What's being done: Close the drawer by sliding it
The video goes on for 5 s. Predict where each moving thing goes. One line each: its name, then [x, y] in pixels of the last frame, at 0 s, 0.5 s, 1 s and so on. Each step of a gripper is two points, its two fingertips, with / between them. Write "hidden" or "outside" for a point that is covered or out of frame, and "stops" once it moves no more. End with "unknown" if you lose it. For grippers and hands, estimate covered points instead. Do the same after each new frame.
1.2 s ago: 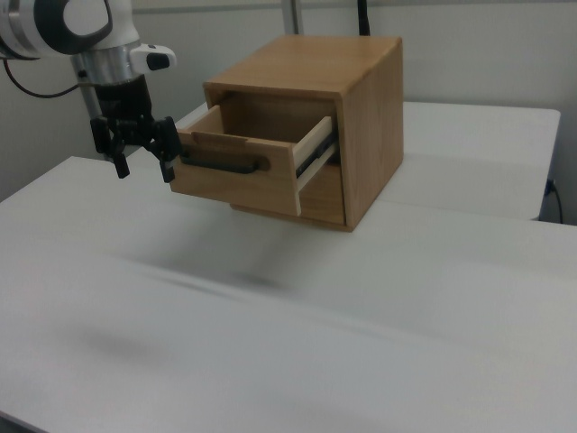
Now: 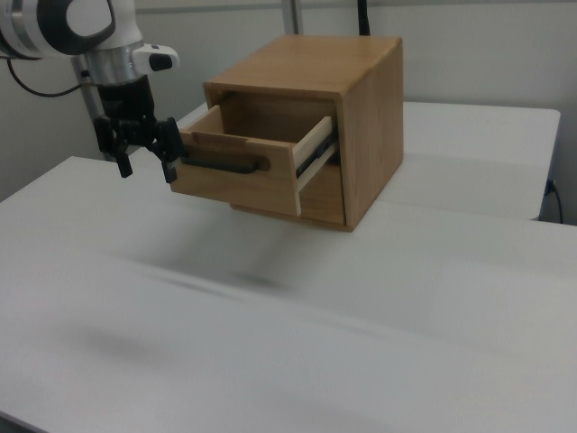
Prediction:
wooden drawer with black handle: [252, 157] [252, 157] [252, 157] [252, 157] [254, 154] [258, 149] [262, 144] [268, 138] [274, 132] stops
gripper: [172, 181]/[131, 177] [180, 174]/[144, 166] [179, 176]/[147, 168] [167, 180]/[165, 180] [181, 188]/[180, 188] [214, 196]/[213, 196] [246, 174]/[245, 174] [264, 155]/[264, 155] [272, 137]/[272, 137] [271, 153]/[270, 153] [232, 179]/[232, 179]

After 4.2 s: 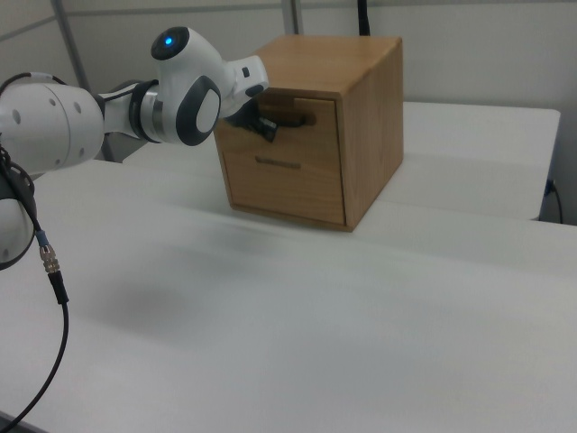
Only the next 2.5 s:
gripper: [272, 138]/[272, 138] [259, 166]/[258, 166] [207, 182]/[207, 182] [176, 183]/[171, 181] [189, 186]/[154, 178] unknown

